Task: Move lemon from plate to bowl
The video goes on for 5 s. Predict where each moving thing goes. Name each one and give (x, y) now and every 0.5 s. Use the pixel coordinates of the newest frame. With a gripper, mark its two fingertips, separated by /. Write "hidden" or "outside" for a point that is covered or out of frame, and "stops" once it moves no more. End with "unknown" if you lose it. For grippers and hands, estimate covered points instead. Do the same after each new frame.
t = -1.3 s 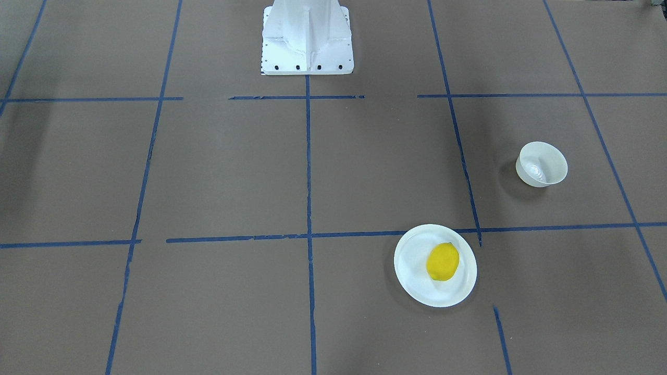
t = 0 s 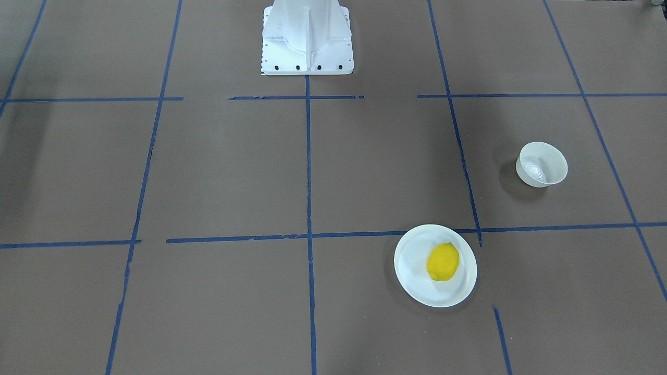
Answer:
yellow lemon: (443, 261) (443, 261) (443, 261) (443, 261) (443, 261) (444, 261) (450, 259) (456, 255) (486, 222) (515, 188) (542, 158)
black robot gripper: outside outside outside (449, 241)/(481, 258) (434, 255)/(465, 270) (431, 259)/(460, 273) (437, 255)/(465, 269) (444, 250)/(471, 264) (474, 217)/(500, 228) (504, 184)/(529, 193) (532, 153)/(556, 161)

